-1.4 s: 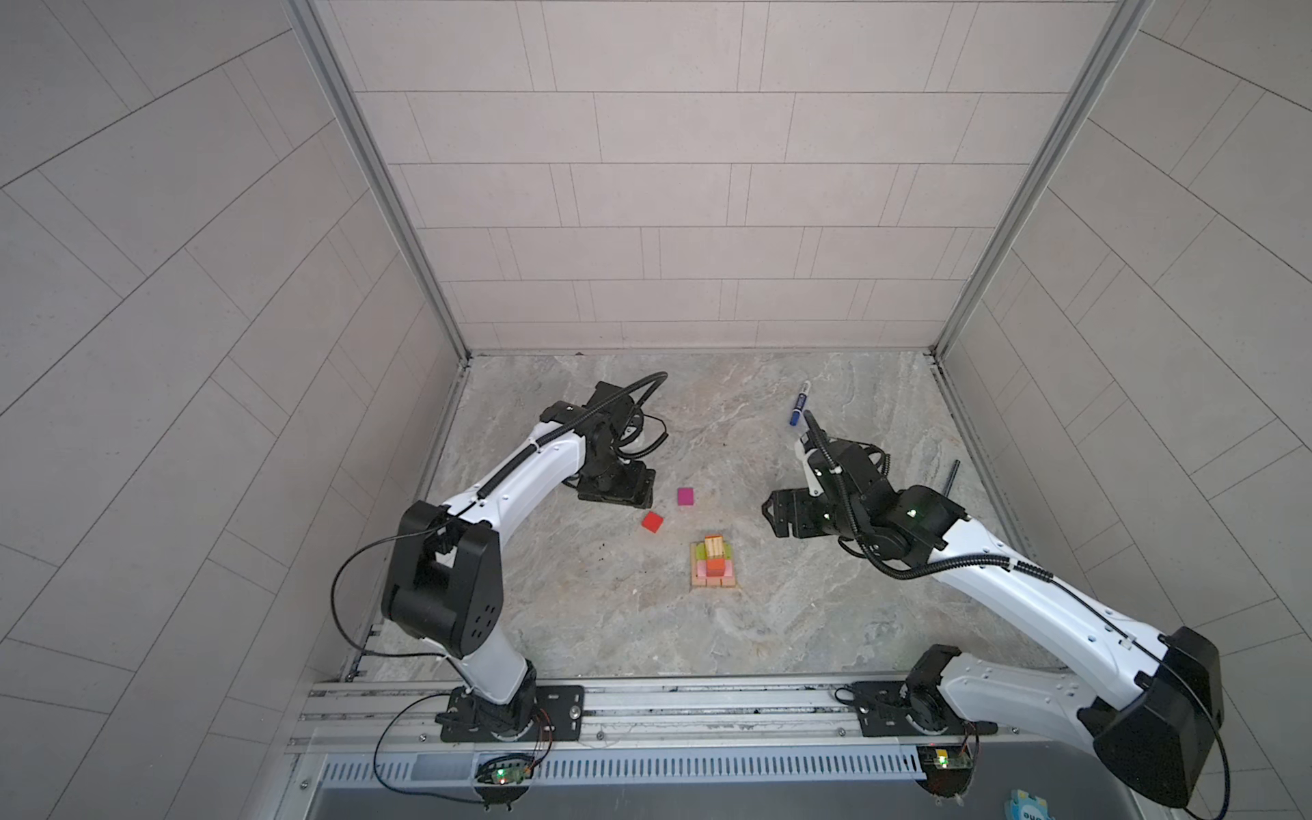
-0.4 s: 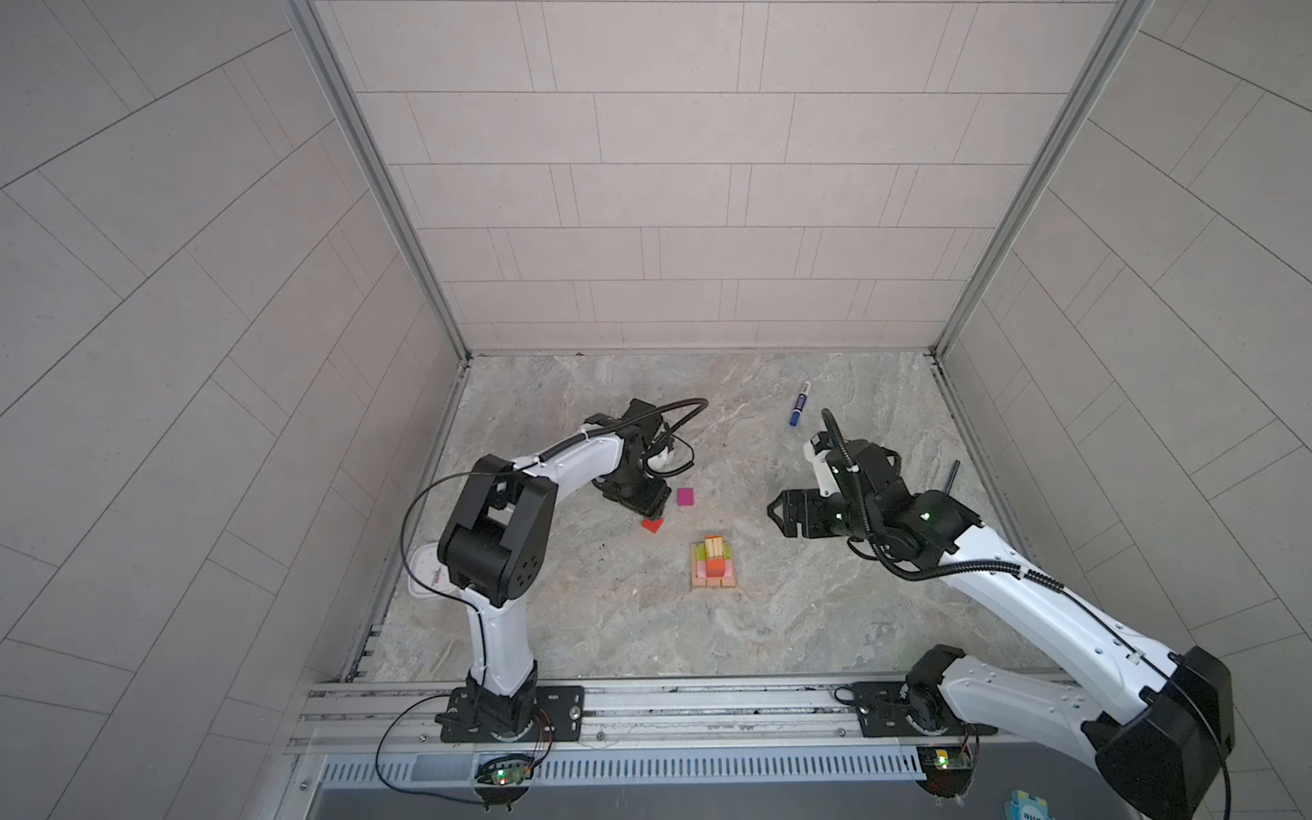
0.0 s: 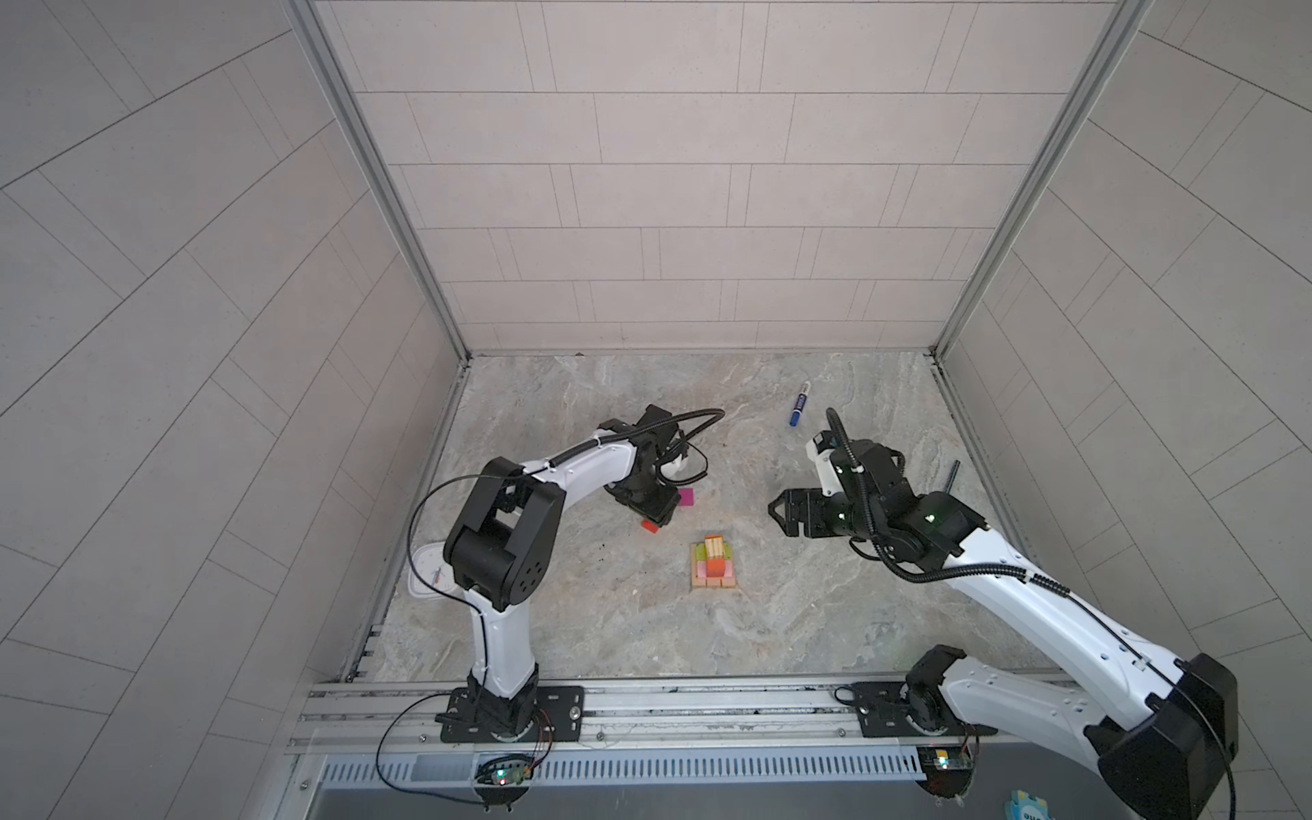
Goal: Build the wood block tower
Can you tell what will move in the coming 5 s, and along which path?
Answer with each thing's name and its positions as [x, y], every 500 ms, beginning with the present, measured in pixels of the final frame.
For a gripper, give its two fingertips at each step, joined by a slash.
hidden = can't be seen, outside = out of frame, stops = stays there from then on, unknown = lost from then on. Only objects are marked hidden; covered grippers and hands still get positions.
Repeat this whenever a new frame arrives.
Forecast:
red cube block: [652, 521] [652, 521] [652, 522] [652, 523] hidden [666, 508] hidden hidden hidden hidden [711, 545]
left gripper: [640, 515]/[666, 521] [641, 515]/[664, 523] [642, 516]/[662, 525] [644, 517]/[660, 527] [638, 496]/[654, 506] [658, 506]/[676, 512] [687, 523]/[705, 527] [697, 530]/[715, 533] [701, 535]/[720, 537] stops
right gripper: [779, 525]/[771, 502] [781, 525]/[774, 503] [783, 526]/[776, 504] [785, 527]/[779, 504] [787, 539]/[779, 517] [787, 549]/[779, 529] [789, 558]/[781, 535] stops

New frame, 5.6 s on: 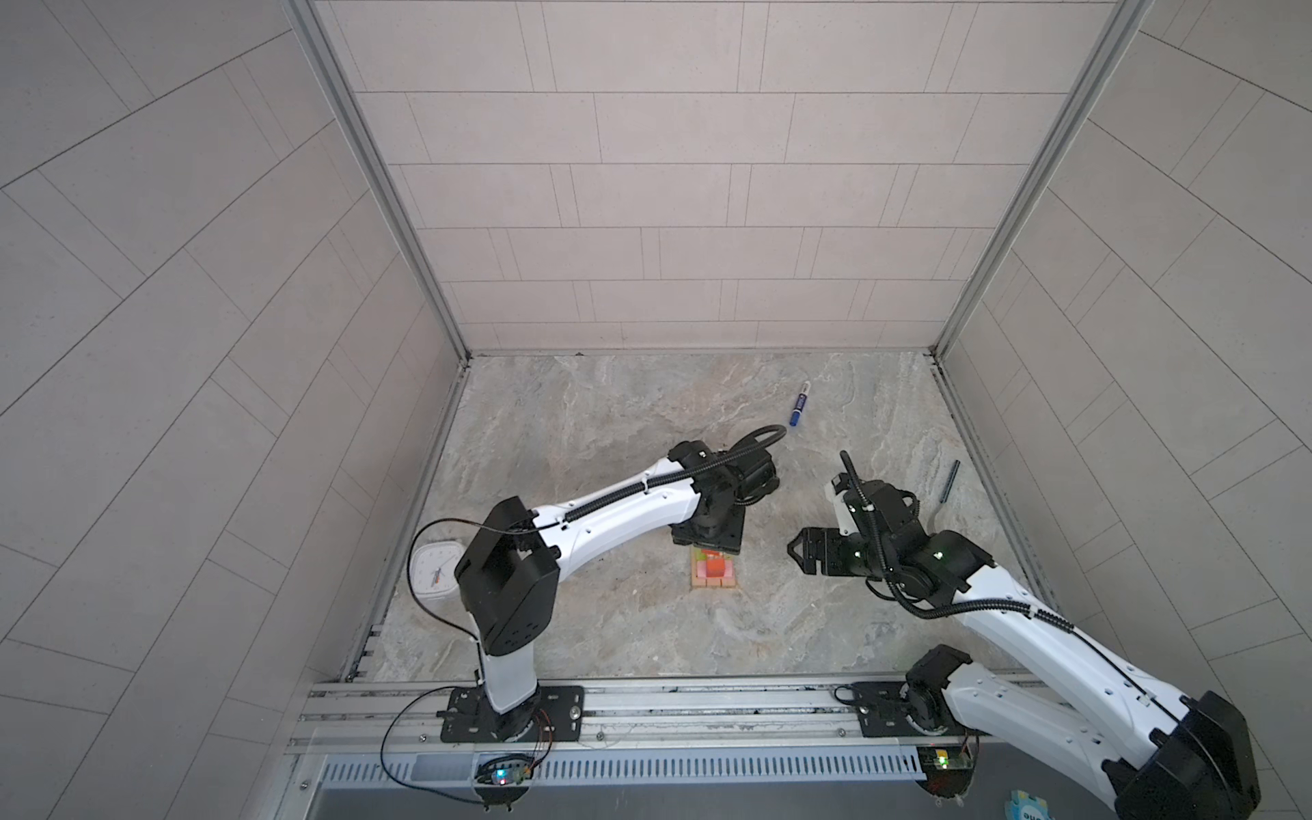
left gripper: [695, 541]/[726, 545] [685, 517]/[715, 521] [657, 531]/[667, 513] [643, 543]/[645, 517] stops
right gripper: [797, 564]/[789, 541] [791, 556]/[785, 531] [750, 544]/[747, 518] [711, 542]/[712, 514] [698, 551]/[704, 524] [697, 553]/[713, 532] [699, 552]/[717, 535] stops

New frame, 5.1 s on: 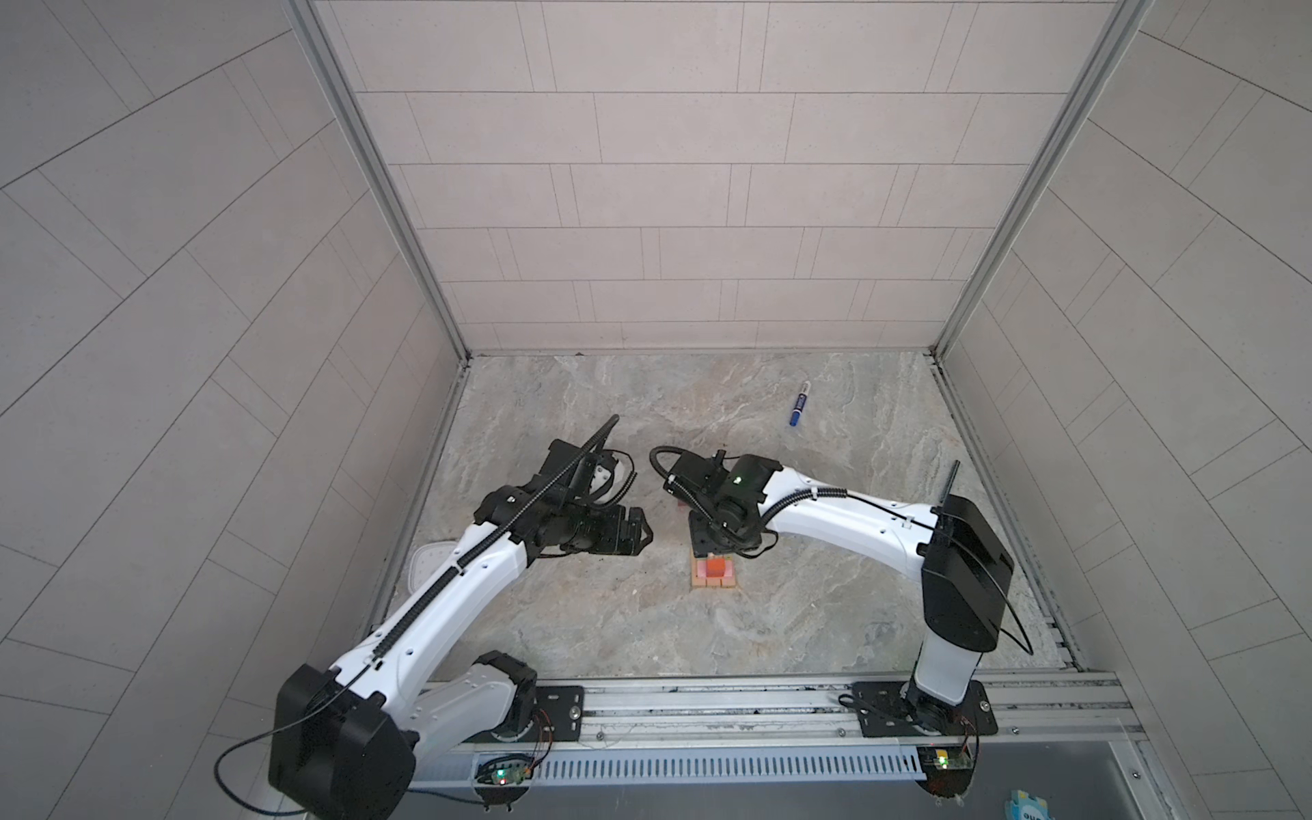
right gripper: [703, 547]/[722, 539] [703, 545]/[724, 541] [703, 545]/[724, 541] [703, 545]/[724, 541] [703, 545]/[724, 541] [700, 547]/[727, 541] [694, 541]/[721, 533] [691, 503]/[718, 495] [672, 494]/[702, 489] stops

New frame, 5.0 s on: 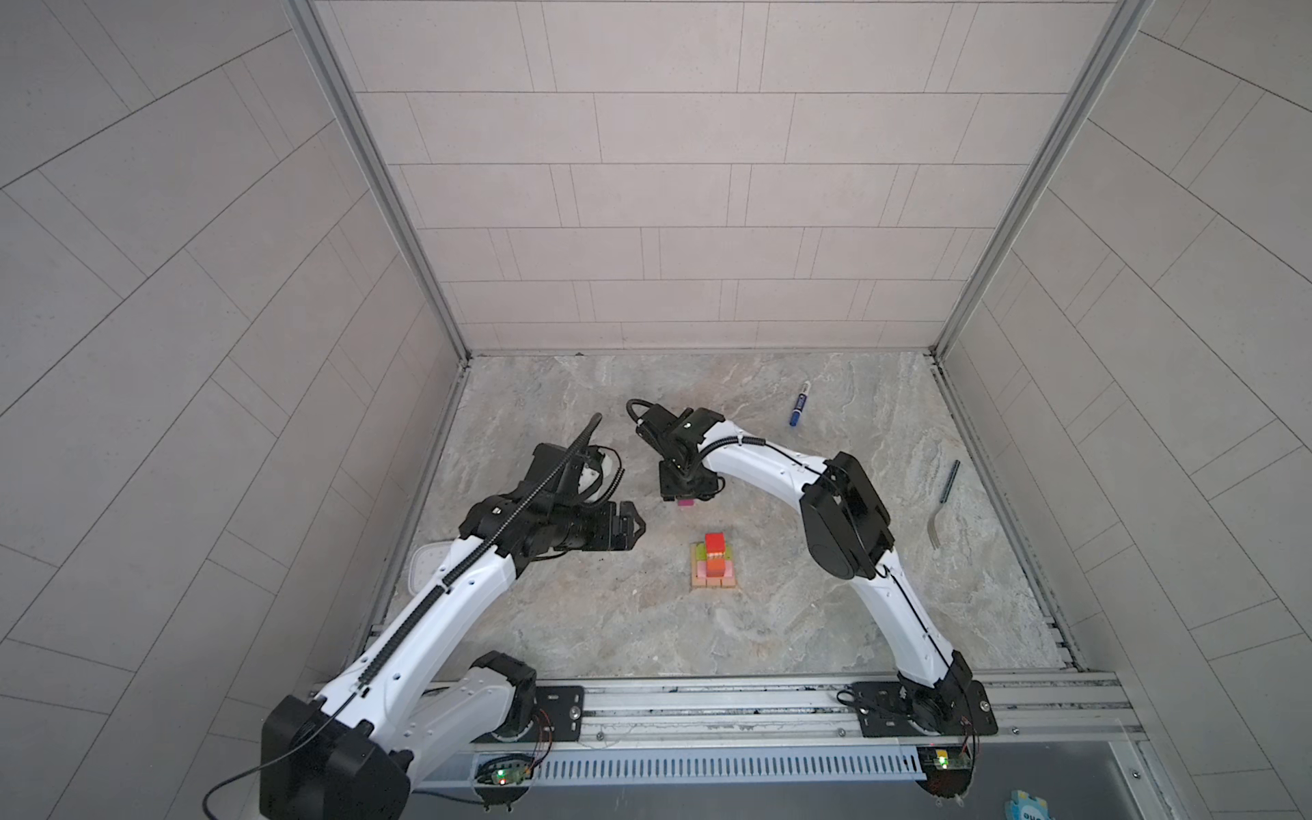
right gripper: [670, 498]/[699, 494] [673, 498]/[696, 496] [674, 498]/[695, 496] [685, 478]/[705, 476] [707, 484]/[728, 482] [703, 521]/[724, 519] [703, 532]/[724, 530] stops

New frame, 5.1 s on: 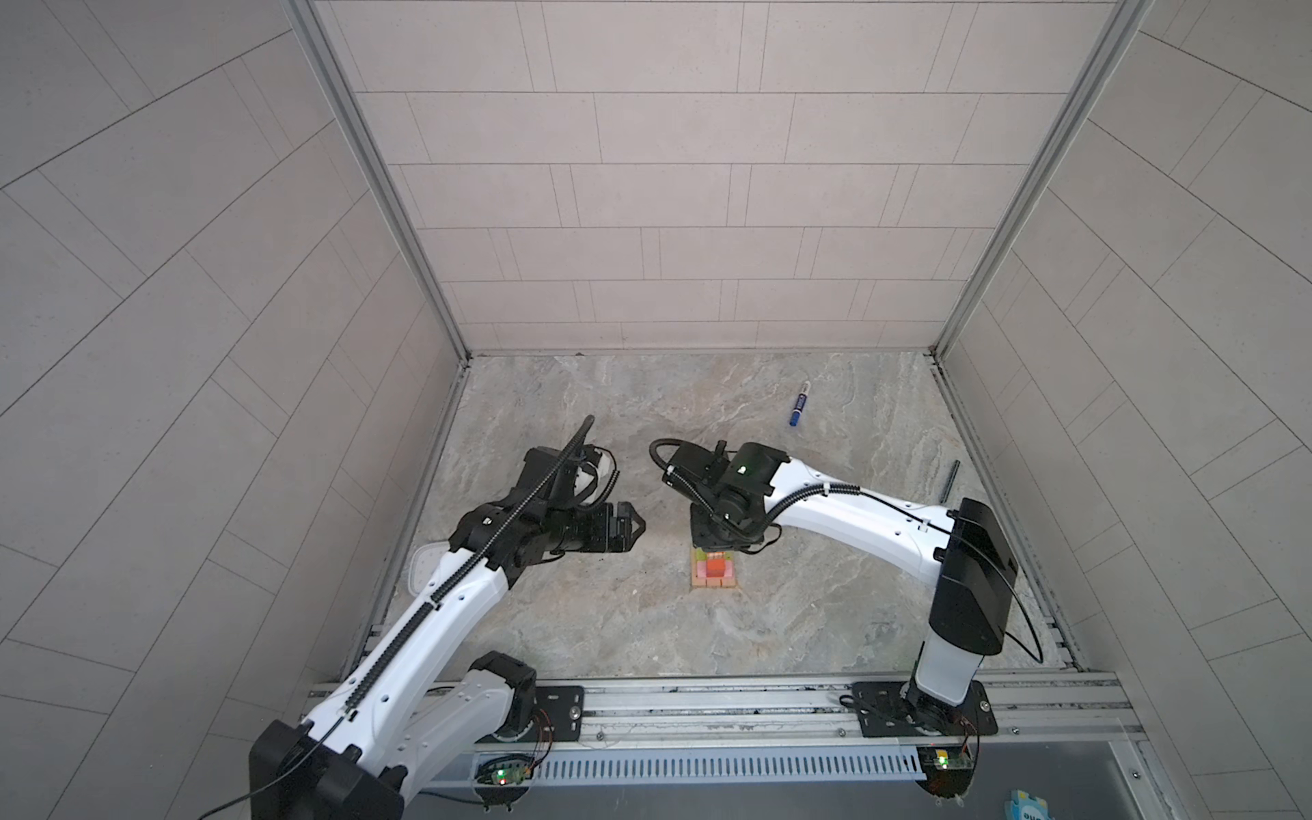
left gripper: [638, 541]/[640, 515] [638, 541]/[640, 515] [638, 541]/[640, 515] [638, 541]/[640, 515] [643, 541]/[645, 515] [641, 534]/[643, 507] [616, 499]/[616, 471] [588, 487]/[565, 470] [581, 479]/[541, 469] [579, 470]/[525, 466] [578, 463]/[512, 463]
right gripper: [705, 541]/[726, 539] [705, 541]/[726, 539] [705, 541]/[726, 539] [699, 540]/[729, 537] [704, 536]/[725, 524] [743, 531]/[737, 502] [807, 490]/[806, 459] [846, 493]/[864, 472] [853, 488]/[889, 475] [853, 478]/[905, 472] [853, 469]/[918, 469]

